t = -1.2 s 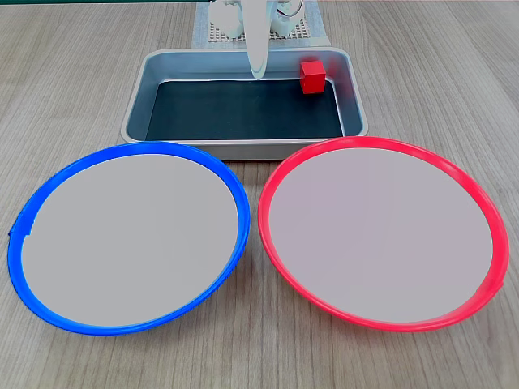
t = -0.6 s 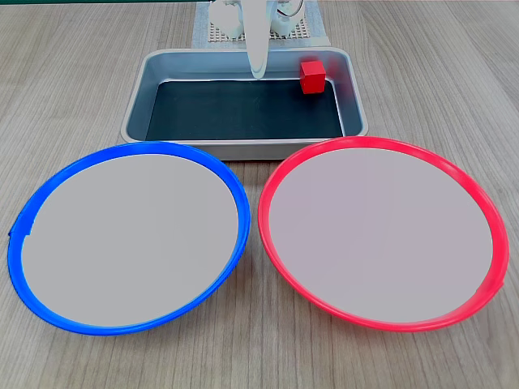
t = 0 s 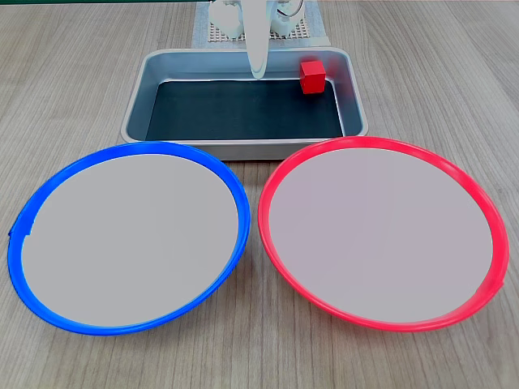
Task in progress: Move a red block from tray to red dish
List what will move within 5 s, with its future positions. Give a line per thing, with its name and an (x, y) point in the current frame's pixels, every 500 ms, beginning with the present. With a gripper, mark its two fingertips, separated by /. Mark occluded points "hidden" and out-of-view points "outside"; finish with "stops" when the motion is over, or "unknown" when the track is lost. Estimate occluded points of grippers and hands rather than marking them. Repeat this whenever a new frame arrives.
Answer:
red block: (312, 77) (312, 77) (312, 77) (309, 78) (293, 82) (281, 87) (304, 123) (350, 180) (373, 229) (398, 253) (398, 253)
white robot gripper: (258, 78)/(257, 70) (264, 61)/(265, 56) outside (285, 64)/(324, 62) (278, 73)/(306, 71) (263, 86)/(294, 83) (285, 120)/(321, 122) (332, 168)/(373, 178) (286, 134)/(312, 138) (231, 56)/(231, 51) (252, 80)/(249, 74)

